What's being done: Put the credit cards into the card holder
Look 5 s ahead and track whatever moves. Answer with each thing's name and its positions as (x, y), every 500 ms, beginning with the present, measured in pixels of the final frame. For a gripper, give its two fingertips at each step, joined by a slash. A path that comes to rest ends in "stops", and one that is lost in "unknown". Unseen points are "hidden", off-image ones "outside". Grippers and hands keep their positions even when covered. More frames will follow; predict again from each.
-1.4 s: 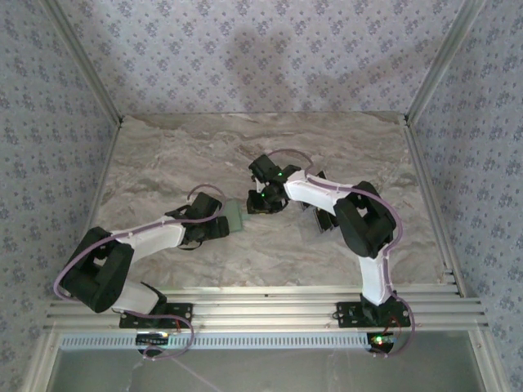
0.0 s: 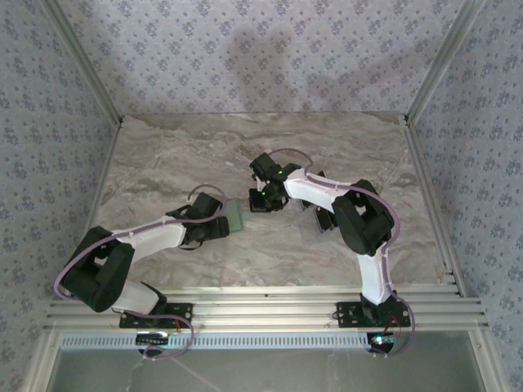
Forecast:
robot's left gripper: (197, 233)/(222, 229) (197, 233)/(222, 228) (197, 233)/(222, 228) (198, 233)/(222, 228) (198, 232)/(222, 228) (198, 232)/(222, 228) (198, 232)/(222, 228) (198, 232)/(222, 228) (198, 232)/(222, 228) (200, 231)/(225, 227) (184, 217)/(211, 208)
robot's right gripper: (255, 211)/(255, 211) (249, 207)/(250, 207) (239, 207)/(239, 207) (232, 211)/(233, 211) (231, 213)/(232, 213) (231, 212)/(231, 212) (230, 214)/(231, 214) (231, 215)/(231, 215) (231, 216)/(231, 216) (230, 216)/(231, 216) (222, 212)/(231, 213)

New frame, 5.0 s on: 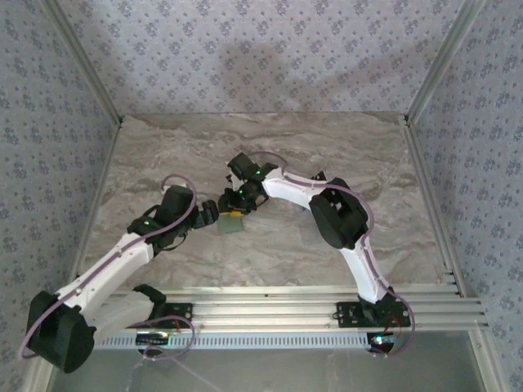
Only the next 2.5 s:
robot's left gripper: (184, 217)/(211, 209) (158, 187)/(187, 175) (130, 189)/(161, 182) (143, 196)/(172, 192) (148, 189)/(175, 186) (149, 189)/(176, 186)
robot's right gripper: (222, 212)/(231, 214) (243, 144)/(267, 149) (356, 161)/(380, 178) (357, 188)/(385, 194) (349, 189)/(376, 191) (348, 187)/(376, 188)

